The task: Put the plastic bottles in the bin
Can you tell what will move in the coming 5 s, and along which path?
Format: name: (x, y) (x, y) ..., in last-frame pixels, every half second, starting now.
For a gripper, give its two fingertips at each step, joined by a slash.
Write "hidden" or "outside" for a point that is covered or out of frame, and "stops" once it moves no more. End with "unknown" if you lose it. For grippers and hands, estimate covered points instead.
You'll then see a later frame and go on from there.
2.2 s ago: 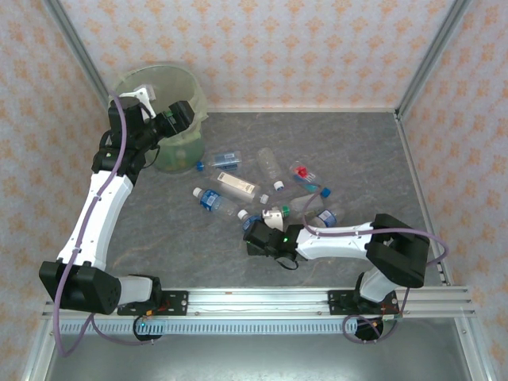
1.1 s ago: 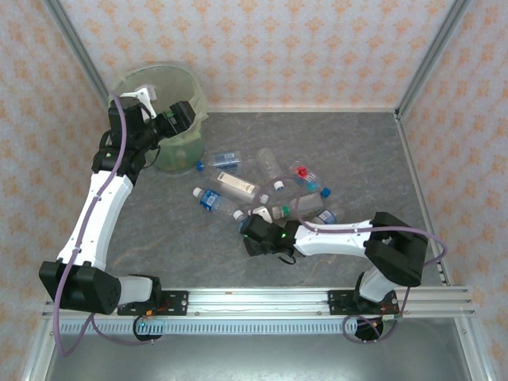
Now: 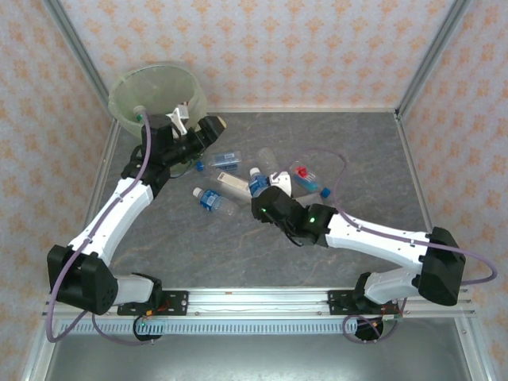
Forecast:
blue-label bottle with white cap: (261, 190) (261, 169) (260, 165) (260, 162) (254, 143) (211, 114) (167, 86) (170, 86) (164, 85) (159, 104) (157, 107)
robot's left gripper: (210, 138)/(223, 124) (239, 145)/(245, 133) (250, 147)/(256, 138) (255, 138)/(257, 135) (244, 116)/(247, 113) (186, 76)/(190, 73) (131, 56)/(136, 51) (135, 78)/(137, 73) (128, 73)/(129, 67) (119, 78)/(128, 49) (133, 68)/(150, 41)
robot's right gripper: (258, 200)/(276, 198) (257, 176)/(277, 174) (257, 176)/(276, 174) (256, 177)/(278, 173) (255, 166)/(288, 163) (265, 143)/(298, 141) (267, 134)/(299, 132) (265, 133)/(296, 130) (269, 131)/(300, 128) (272, 128)/(304, 129) (283, 131)/(314, 138)

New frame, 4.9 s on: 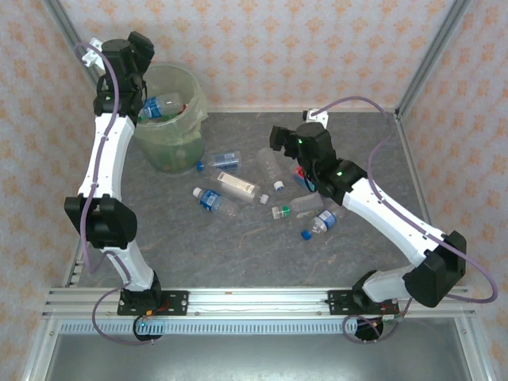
bottle with blue cap and white-blue label: (325, 221) (325, 221) (325, 221) (325, 220) (326, 218) (326, 215) (322, 186) (308, 163) (277, 150) (274, 149) (271, 148)
robot's left gripper: (122, 70)/(136, 41) (171, 85)/(195, 67) (207, 96)/(234, 87) (208, 106)/(234, 97) (206, 110)/(232, 101) (205, 110)/(231, 101) (210, 111)/(235, 102) (232, 119)/(248, 110) (257, 134)/(270, 127) (271, 147)/(283, 141) (274, 143)/(282, 138)
robot's right gripper: (279, 129)/(311, 134) (298, 168)/(323, 179) (311, 205)/(329, 219) (305, 227)/(322, 239) (310, 232)/(321, 241) (315, 232)/(321, 236) (319, 214)/(324, 218) (300, 183)/(307, 184) (275, 176)/(282, 176) (270, 176)/(277, 176) (266, 176)/(284, 175)

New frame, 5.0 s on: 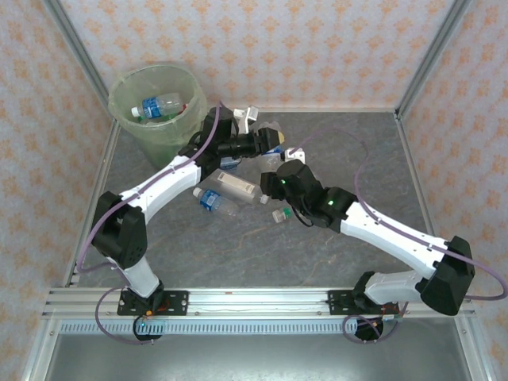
bottle with blue cap and white-blue label: (271, 148) (249, 124) (189, 82) (160, 83) (171, 100) hidden hidden hidden hidden hidden hidden
robot's left gripper: (274, 143)/(282, 139) (248, 115)/(257, 109) (182, 72)/(192, 64) (141, 71)/(150, 59) (149, 92)/(165, 69) (141, 79)/(157, 56) (171, 81)/(193, 63) (176, 109)/(199, 93) (162, 108)/(189, 94) stops
robot's right gripper: (266, 176)/(283, 175) (268, 170)/(298, 170) (271, 160)/(302, 161) (273, 157)/(303, 157) (273, 149)/(304, 149) (271, 149)/(302, 149) (272, 160)/(300, 160) (261, 186)/(280, 183) (252, 197)/(269, 190) (249, 199)/(266, 192) (245, 201)/(262, 192)

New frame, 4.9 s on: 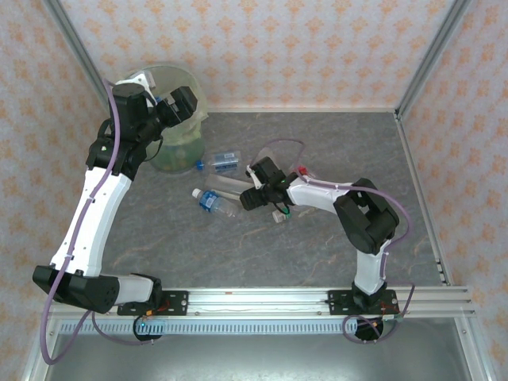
tall clear bottle with cream label: (233, 189) (234, 187) (234, 185) (236, 180) (242, 158) (248, 137) (252, 121) (243, 127) (240, 129) (220, 117) (171, 83)
robot's left gripper: (161, 108)/(188, 94) (161, 108)/(188, 94) (161, 109)/(188, 95) (161, 111)/(187, 97) (185, 112)/(203, 96) (214, 115)/(227, 102) (225, 109)/(236, 98) (234, 109)/(242, 100) (231, 110)/(237, 106) (205, 96)/(210, 91) (140, 69)/(147, 61)
robot's right gripper: (246, 201)/(264, 192) (242, 206)/(257, 197) (247, 212)/(257, 206) (254, 205)/(260, 202) (265, 182)/(272, 180) (259, 165)/(266, 163) (259, 161)/(266, 159) (253, 163)/(260, 161) (252, 166)/(259, 163) (246, 167)/(275, 157) (247, 167)/(276, 158)

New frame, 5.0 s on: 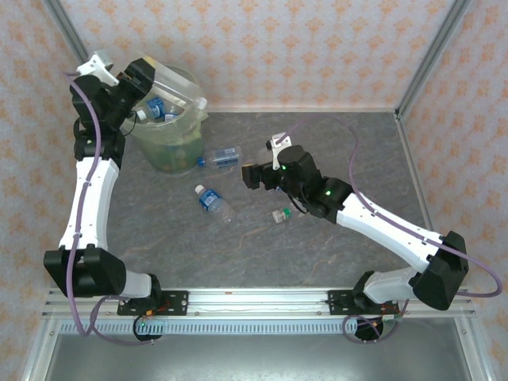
tall clear bottle with cream label: (171, 83) (138, 88) (149, 109) (154, 118) (153, 119) (151, 120) (149, 119) hidden (145, 115) stops
robot's left gripper: (141, 70)/(148, 61) (100, 70)/(115, 61) (125, 87)/(141, 83) (132, 97)/(148, 94) (136, 106)/(153, 103) (130, 95)/(158, 88) (134, 79)/(164, 68) (146, 100)/(172, 87) (143, 115)/(169, 102) stops
robot's right gripper: (247, 167)/(276, 158) (247, 167)/(276, 158) (244, 170)/(272, 161) (244, 169)/(273, 160) (244, 169)/(273, 160) (246, 170)/(275, 162) (248, 171)/(276, 162) (230, 196)/(255, 185) (216, 211)/(238, 200) (213, 214)/(232, 204) (208, 212)/(229, 199)

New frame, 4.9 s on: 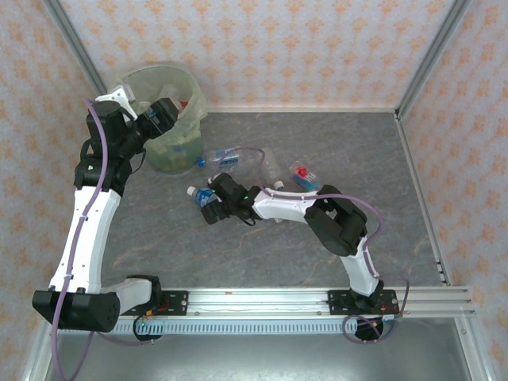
blue-label bottle with white cap: (210, 201) (214, 195) (218, 188) (225, 180) (242, 166) (259, 151) (262, 148) (263, 149) (243, 135) (202, 111) (167, 93)
robot's left gripper: (145, 118)/(170, 104) (145, 117)/(170, 103) (148, 117)/(171, 103) (166, 113)/(184, 99) (215, 118)/(228, 107) (251, 131)/(262, 123) (254, 119)/(262, 113) (258, 118)/(263, 116) (235, 100)/(240, 97) (149, 58)/(155, 53) (142, 56)/(150, 53)
robot's right gripper: (208, 212)/(230, 200) (206, 215)/(223, 203) (212, 213)/(225, 204) (224, 192)/(239, 186) (244, 166)/(261, 162) (256, 165)/(273, 160) (256, 167)/(272, 160) (258, 166)/(274, 160) (254, 166)/(285, 155) (259, 162)/(290, 153) (261, 161)/(292, 152)

